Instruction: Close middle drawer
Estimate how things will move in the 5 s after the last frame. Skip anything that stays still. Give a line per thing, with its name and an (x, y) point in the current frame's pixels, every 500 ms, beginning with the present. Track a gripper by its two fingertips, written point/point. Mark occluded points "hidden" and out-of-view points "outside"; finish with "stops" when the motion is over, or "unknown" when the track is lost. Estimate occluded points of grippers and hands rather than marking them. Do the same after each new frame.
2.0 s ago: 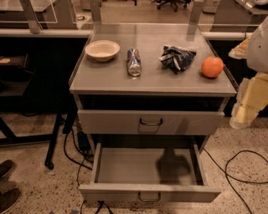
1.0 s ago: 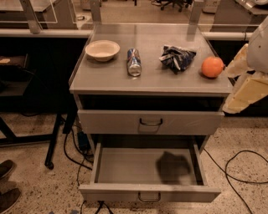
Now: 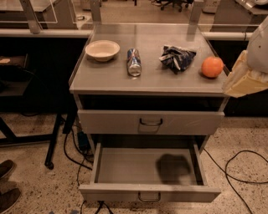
robot gripper with yellow fingers: (226, 92)/(224, 88) (235, 80)/(233, 75) (229, 101)/(227, 97) (219, 126)/(218, 121) (215, 133)/(213, 129) (209, 146)/(208, 142) (202, 171)/(201, 167) (198, 185)/(197, 181) (200, 189)/(199, 184) (194, 204)/(193, 200) (188, 211)/(188, 207)

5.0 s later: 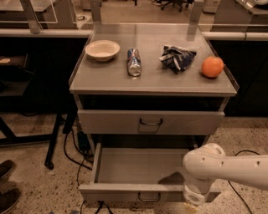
gray drawer with metal handle: (149, 171) (149, 171) (149, 171) (149, 171) (149, 171) (149, 168) (148, 160) (148, 158) stops
robot gripper with yellow fingers: (188, 211)/(188, 207) (186, 209)/(185, 205) (183, 207)/(183, 203) (182, 205)/(181, 201) (182, 205)/(181, 201) (181, 207)/(181, 196) (179, 212)/(181, 181) (179, 212)/(181, 178) (179, 212)/(181, 187) (180, 204)/(180, 198) (177, 194)/(177, 191)

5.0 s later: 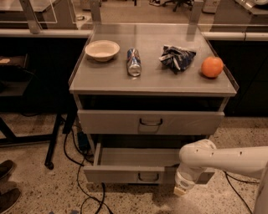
gray drawer with metal handle: (148, 158) (148, 158) (148, 158) (148, 158) (148, 154) (147, 149) stops
robot gripper with yellow fingers: (177, 194)/(177, 191) (174, 186)/(174, 183) (174, 184)/(174, 181) (173, 184)/(173, 180) (172, 189)/(174, 174) (169, 196)/(175, 164) (169, 196)/(175, 166) (171, 188)/(174, 173) (173, 179)/(174, 176) (172, 172)/(173, 168) (172, 167)/(173, 164)

